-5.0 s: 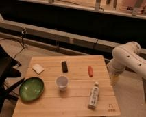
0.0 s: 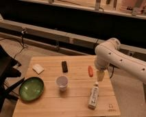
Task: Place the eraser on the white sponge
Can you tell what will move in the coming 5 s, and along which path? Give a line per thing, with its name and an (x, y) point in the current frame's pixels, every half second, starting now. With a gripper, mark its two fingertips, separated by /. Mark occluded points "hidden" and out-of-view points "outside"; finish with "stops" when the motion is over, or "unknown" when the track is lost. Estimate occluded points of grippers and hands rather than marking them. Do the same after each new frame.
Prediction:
robot's right gripper: (99, 80)/(96, 65) (97, 80)/(93, 64) (95, 79)/(90, 64) (93, 78)/(87, 63) (91, 77)/(84, 62) (87, 75)/(79, 62) (84, 74)/(75, 61) (81, 73)/(71, 61) (79, 73)/(68, 61) (77, 73)/(66, 62) (75, 73)/(64, 62)

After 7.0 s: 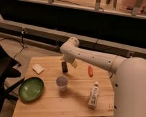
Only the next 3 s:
robot's right gripper: (75, 68)/(63, 61) (74, 68)/(62, 61) (72, 67)/(60, 62) (72, 68)/(60, 63) (72, 69)/(60, 65) (72, 72)/(60, 68) (70, 71)/(60, 68)

